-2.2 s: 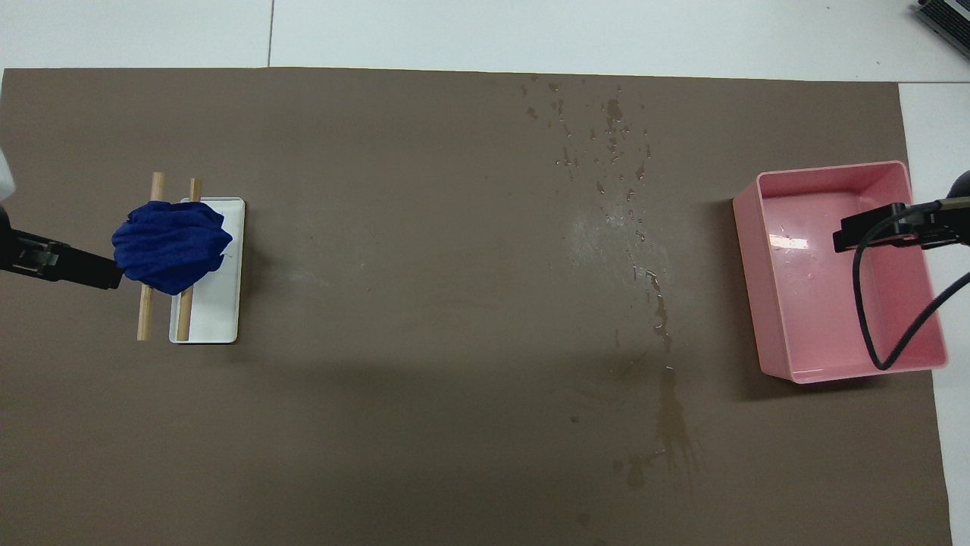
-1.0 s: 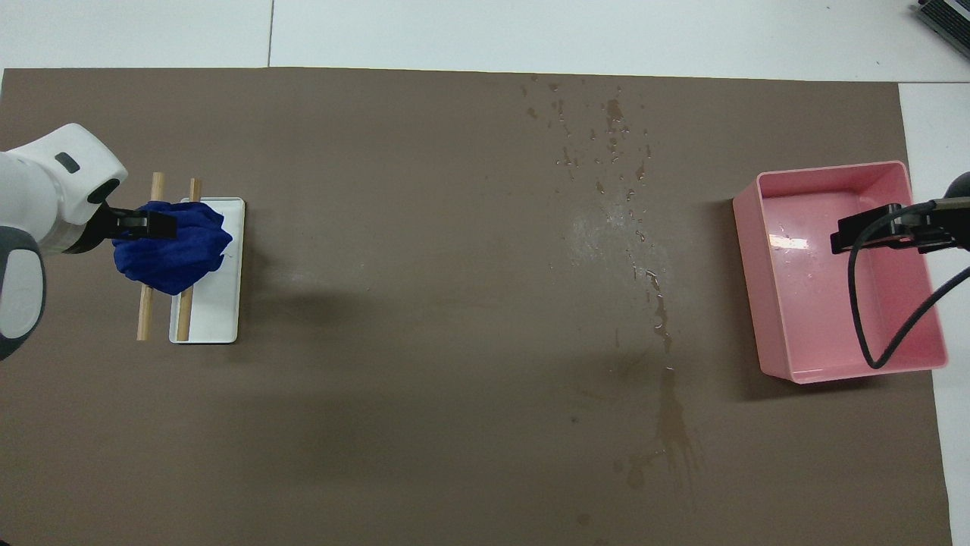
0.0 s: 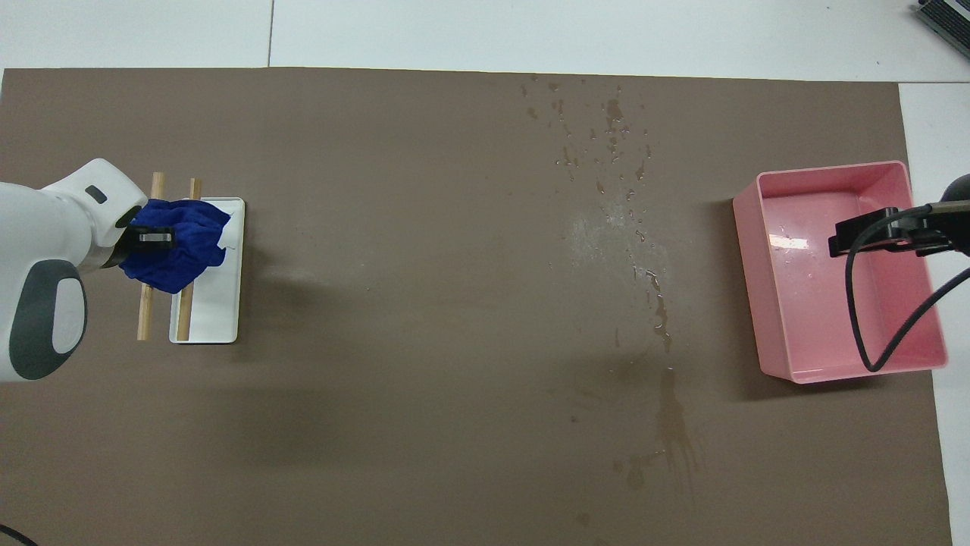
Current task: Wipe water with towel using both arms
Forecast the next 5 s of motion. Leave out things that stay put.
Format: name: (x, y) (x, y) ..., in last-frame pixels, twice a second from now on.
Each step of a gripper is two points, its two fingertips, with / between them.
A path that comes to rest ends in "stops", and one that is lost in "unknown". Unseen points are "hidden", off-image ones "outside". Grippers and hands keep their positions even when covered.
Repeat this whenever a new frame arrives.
blue towel: (174, 244) (172, 243) (167, 237) (246, 232) (348, 229) (456, 242) (486, 263) (491, 278) (491, 279) (486, 290) (553, 323)
robot's left gripper: (169, 237)/(136, 238) (162, 236)/(138, 236) (145, 228)/(130, 230) (197, 214)/(188, 225) (325, 210)/(324, 226) (431, 223)/(431, 240) (468, 251)/(467, 268) (482, 276)/(481, 292) (483, 274)/(482, 291) (476, 253)/(471, 310) (400, 195)/(369, 259)
robot's right gripper: (917, 246)/(835, 247) (909, 252)/(827, 251) (836, 270)/(768, 243) (719, 277)/(682, 211) (607, 292)/(591, 217) (514, 315)/(508, 243) (499, 305)/(498, 234) (493, 302)/(491, 241) (489, 287)/(487, 259) (490, 283)/(487, 261) (546, 324)/(531, 313)

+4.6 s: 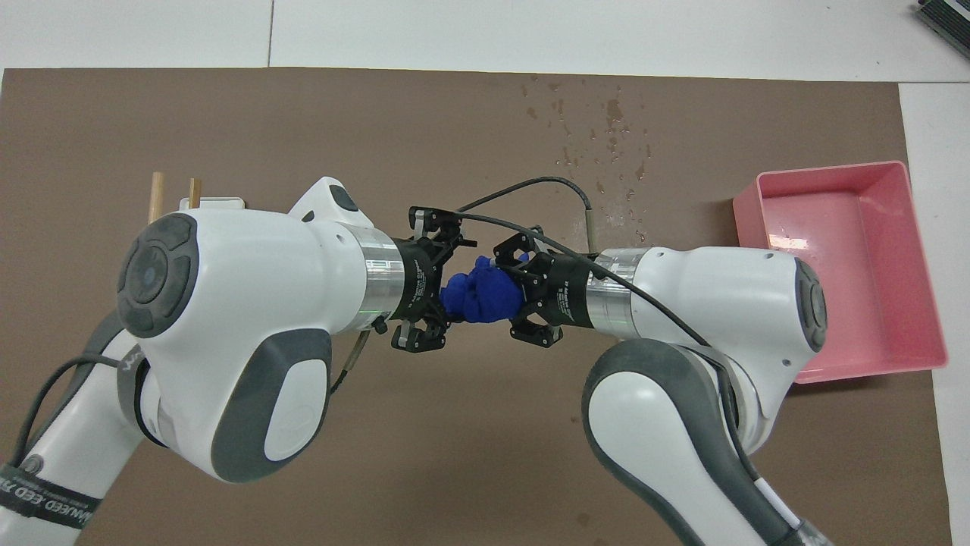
blue towel: (485, 291) (562, 327) (657, 297) (664, 268) (655, 235) (655, 244) (655, 254) (663, 289) (666, 313) (662, 354) (659, 377)
robot's left gripper: (469, 245)/(462, 307) (391, 195)/(355, 255) (300, 219)/(231, 241) (177, 246)/(100, 242) (132, 273)/(53, 263) (136, 274)/(56, 263) (116, 265)/(36, 256) (125, 272)/(46, 264) (128, 275)/(50, 266) (127, 275)/(48, 266) (118, 275)/(38, 266)
robot's right gripper: (489, 291)/(485, 270) (557, 326)/(540, 317) (658, 300)/(640, 305) (672, 264)/(656, 273) (659, 229)/(644, 237) (655, 236)/(640, 243) (666, 269)/(651, 276) (669, 308)/(656, 314) (676, 344)/(664, 347) (660, 365)/(648, 367) (649, 385)/(637, 386)

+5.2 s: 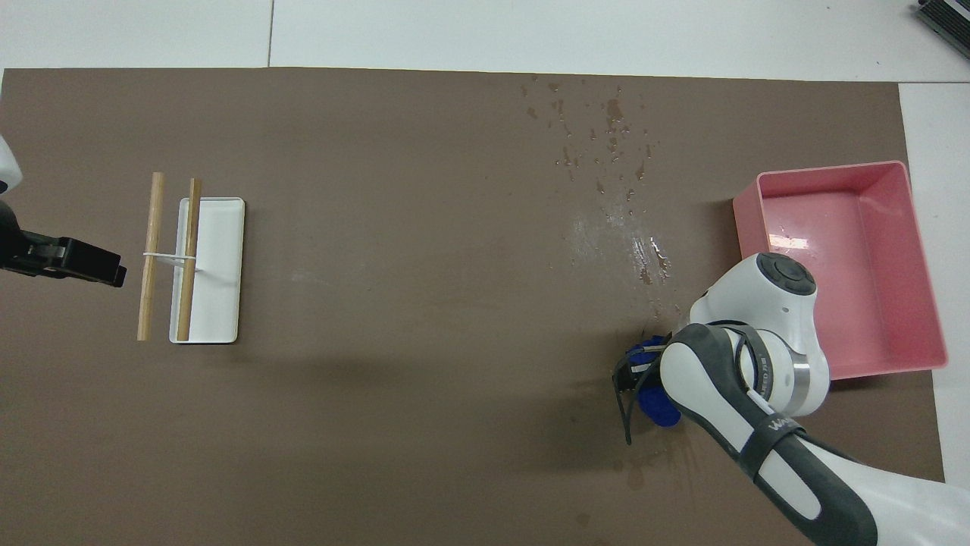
blue towel: (659, 382) (675, 374) (678, 346) (665, 305) (653, 272) (633, 239) (636, 241) (652, 274) (653, 311) (648, 349) (633, 344)
robot's right gripper: (649, 392)/(637, 392) (682, 389)/(670, 393) (684, 352)/(673, 357) (663, 301)/(652, 306) (648, 255)/(637, 259) (624, 218)/(613, 222) (630, 238)/(619, 242) (659, 301)/(649, 304) (648, 345)/(637, 346) (638, 366)/(628, 365) (621, 353)/(610, 353)

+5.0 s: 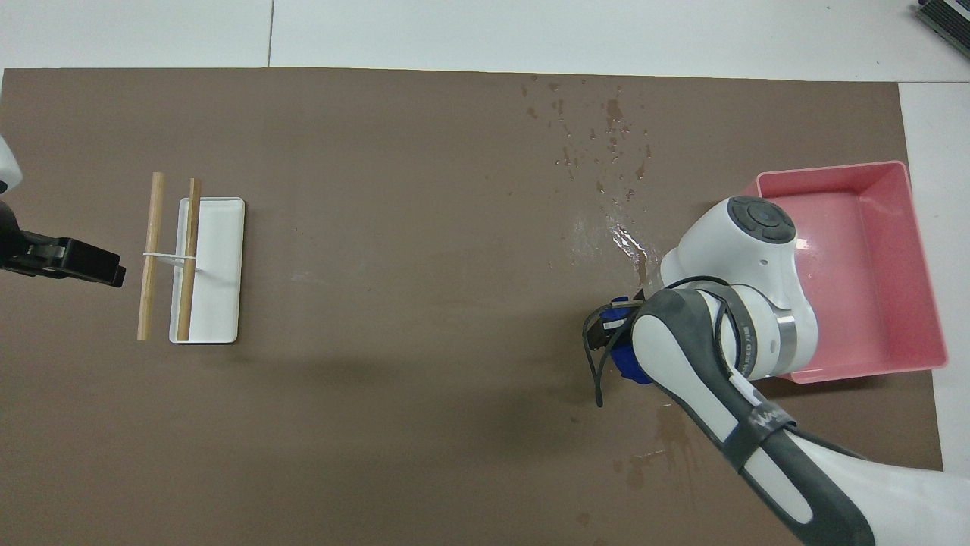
blue towel: (632, 343) (688, 310) (876, 287) (923, 252) (897, 250) (873, 266) (827, 277) (815, 279) stops
robot's right gripper: (624, 350)/(613, 350) (704, 319)/(691, 322) (864, 294)/(849, 301) (915, 251)/(901, 260) (888, 270)/(876, 278) (887, 262)/(867, 276) (919, 229)/(863, 266) (936, 217)/(874, 257) (892, 224)/(820, 252) (936, 209)/(855, 237) (910, 217)/(832, 244)

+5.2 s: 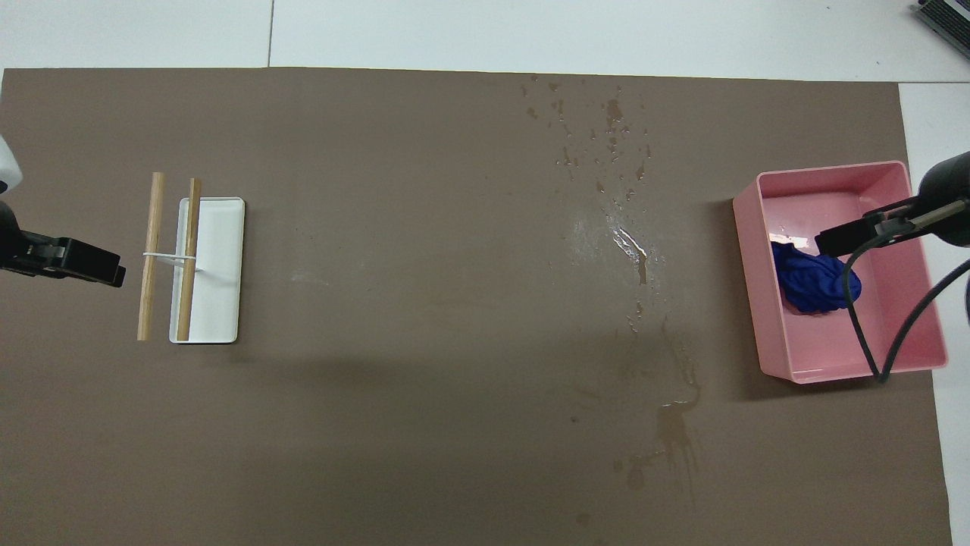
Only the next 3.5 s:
robot's right gripper: (898, 220)/(822, 244) (870, 250)/(795, 274) (888, 245)/(811, 265) (885, 245)/(808, 265) (883, 247)/(806, 263) (878, 237)/(800, 251) stops

